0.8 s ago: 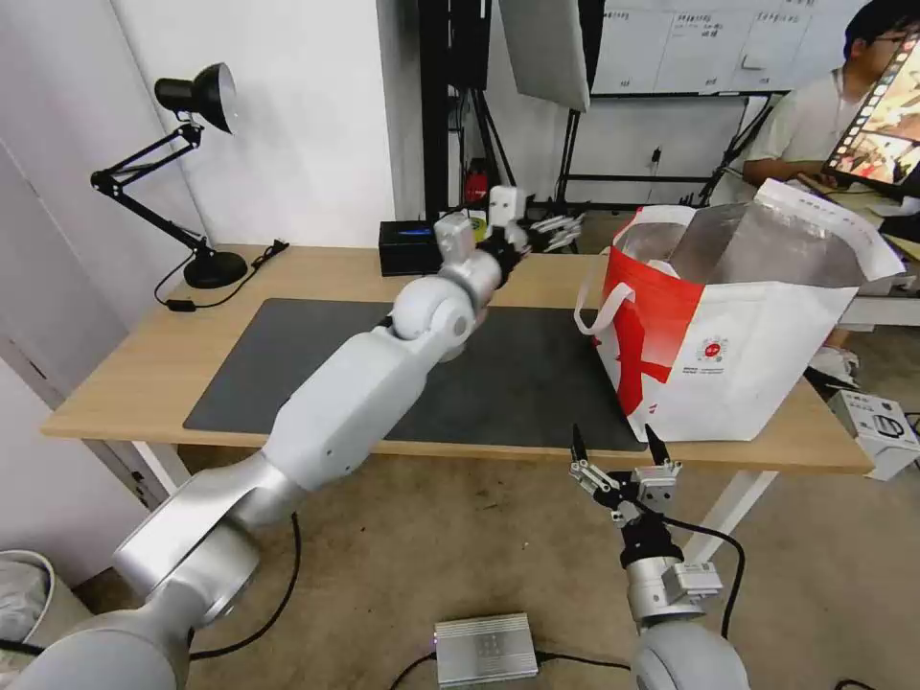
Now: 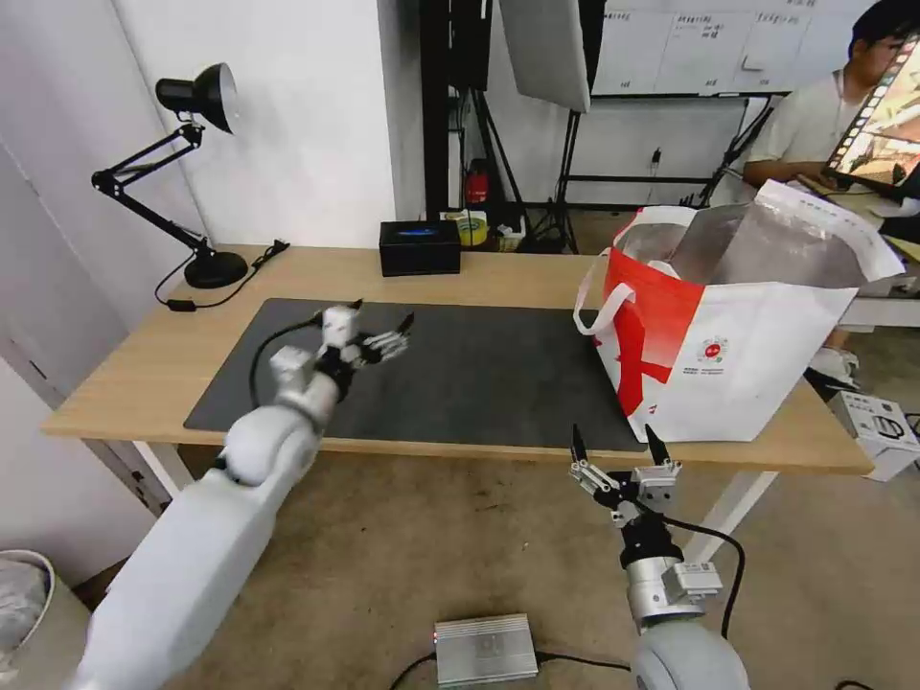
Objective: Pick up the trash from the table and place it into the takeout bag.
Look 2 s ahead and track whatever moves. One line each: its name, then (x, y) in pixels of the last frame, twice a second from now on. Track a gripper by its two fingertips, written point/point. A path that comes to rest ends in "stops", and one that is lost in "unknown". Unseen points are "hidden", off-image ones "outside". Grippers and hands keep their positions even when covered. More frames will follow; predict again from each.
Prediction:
robot's left gripper: (361, 300)/(415, 314) (297, 356)/(358, 362) (297, 387)/(358, 394) (293, 386)/(356, 396) (297, 390)/(359, 401)

